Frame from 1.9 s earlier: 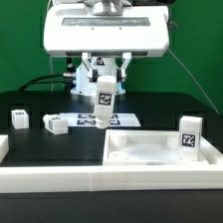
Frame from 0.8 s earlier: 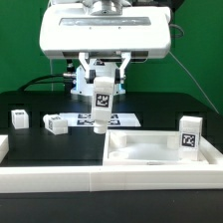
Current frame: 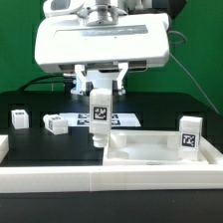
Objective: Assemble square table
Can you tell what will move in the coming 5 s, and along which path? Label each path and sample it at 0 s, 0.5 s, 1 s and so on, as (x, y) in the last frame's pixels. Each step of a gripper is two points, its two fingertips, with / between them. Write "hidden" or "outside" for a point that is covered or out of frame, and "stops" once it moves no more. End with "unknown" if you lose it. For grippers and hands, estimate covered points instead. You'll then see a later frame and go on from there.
white table leg: (101, 116) (110, 120) (116, 124) (119, 127) (120, 131) (119, 136) stops
gripper: (91, 94)/(111, 94) (93, 96)/(112, 95) (109, 102)/(129, 101) (112, 105)/(131, 104) (111, 110)/(130, 109) (110, 115)/(129, 114) (111, 117)/(130, 116) (110, 118)/(131, 118) (100, 119)/(141, 118) (97, 110)/(139, 108) (97, 118)/(139, 114)

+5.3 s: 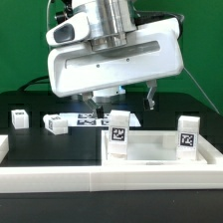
white table leg: (118, 137) (118, 137) (118, 137) (118, 137) (118, 137) (118, 137) (119, 137) (124, 137) (125, 138) (129, 138) (129, 138)
white table leg: (188, 139) (188, 139) (188, 139) (188, 139) (188, 139) (188, 139) (190, 139) (194, 137) stops
gripper: (102, 118)/(143, 111) (92, 121)/(133, 116) (92, 121)/(133, 117) (96, 127)/(138, 124) (100, 130)/(136, 127) (108, 129)/(126, 128) (109, 129)/(127, 129) (115, 129)/(129, 130) (117, 129)/(127, 131) (115, 128)/(132, 132) (110, 129)/(144, 131)

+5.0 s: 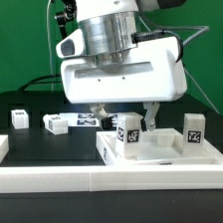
gripper: (110, 129)/(144, 131) (109, 130)/(151, 127) (108, 132)/(148, 126) (119, 131)/(137, 128) (117, 131)/(136, 129) (118, 130)/(134, 131) (120, 129)/(132, 132) (116, 128)/(141, 133) (111, 129)/(147, 130) (109, 130)/(151, 128) (109, 133)/(146, 126)

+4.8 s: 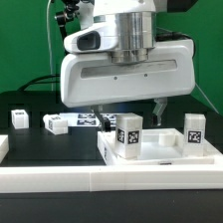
gripper: (109, 131)/(150, 126) (112, 133)/(142, 126) (119, 131)/(135, 128) (117, 130)/(135, 129) (117, 129)/(134, 131) (121, 129)/(133, 132) (115, 128)/(139, 133) (106, 130)/(146, 131) (106, 131)/(148, 129) (109, 133)/(147, 128) (120, 131)/(136, 129)

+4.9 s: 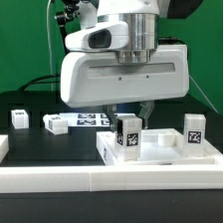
gripper: (119, 132)/(137, 129) (119, 131)/(137, 129) (118, 130)/(136, 131) (120, 129)/(135, 132) (124, 129)/(134, 133) (113, 127)/(145, 133) (109, 129)/(150, 131) (107, 131)/(149, 129) (109, 132)/(143, 128) (117, 131)/(135, 129) (118, 129)/(136, 130)

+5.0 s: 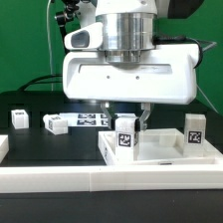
white table leg: (127, 141) (128, 141) (129, 142) (129, 142) (129, 142) (129, 142) (129, 142) (128, 142) (126, 142) (123, 141) (121, 141)
gripper: (118, 129)/(136, 130) (121, 128)/(135, 131) (125, 128)/(133, 132) (125, 127)/(133, 132) (123, 126)/(149, 133) (117, 128)/(154, 131) (108, 130)/(150, 128) (106, 132)/(147, 128) (118, 130)/(136, 129) (116, 129)/(134, 130) (111, 127)/(128, 130)

